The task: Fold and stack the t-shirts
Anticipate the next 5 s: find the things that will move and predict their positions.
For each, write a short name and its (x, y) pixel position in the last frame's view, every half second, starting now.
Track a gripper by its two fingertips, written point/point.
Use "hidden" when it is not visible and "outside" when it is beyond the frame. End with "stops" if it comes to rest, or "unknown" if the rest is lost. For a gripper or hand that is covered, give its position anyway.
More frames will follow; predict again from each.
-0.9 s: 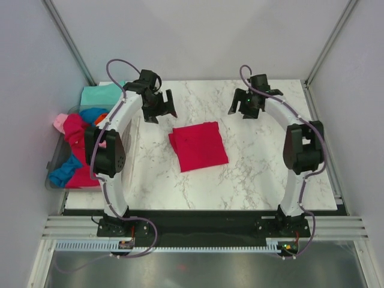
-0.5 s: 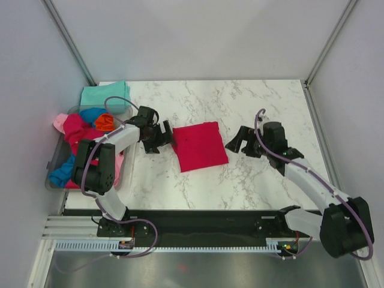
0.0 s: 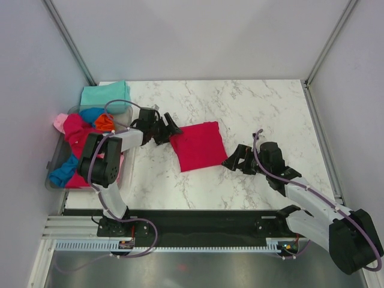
folded red t-shirt: (199, 146) (200, 146) (175, 113) (160, 102) (141, 95) (123, 88) (116, 87) (112, 88) stops
robot's left gripper: (171, 140)/(182, 133) (179, 140)/(179, 140) (173, 98)/(173, 98) (153, 87)/(153, 87) (129, 79)/(129, 79) (110, 71)/(110, 71) (103, 71)/(103, 71) (91, 76)/(92, 76) (83, 73)/(100, 68) (103, 45)/(124, 37) (125, 127)/(143, 120)
robot's right gripper: (223, 163)/(236, 166) (224, 172)/(237, 175) (227, 172)/(240, 175) (227, 172)/(240, 175) (225, 172)/(237, 174) (223, 172)/(235, 174) (223, 172)/(235, 174) (221, 171)/(234, 172) (221, 170)/(233, 172) (222, 171)/(235, 173) (227, 173)/(239, 176)

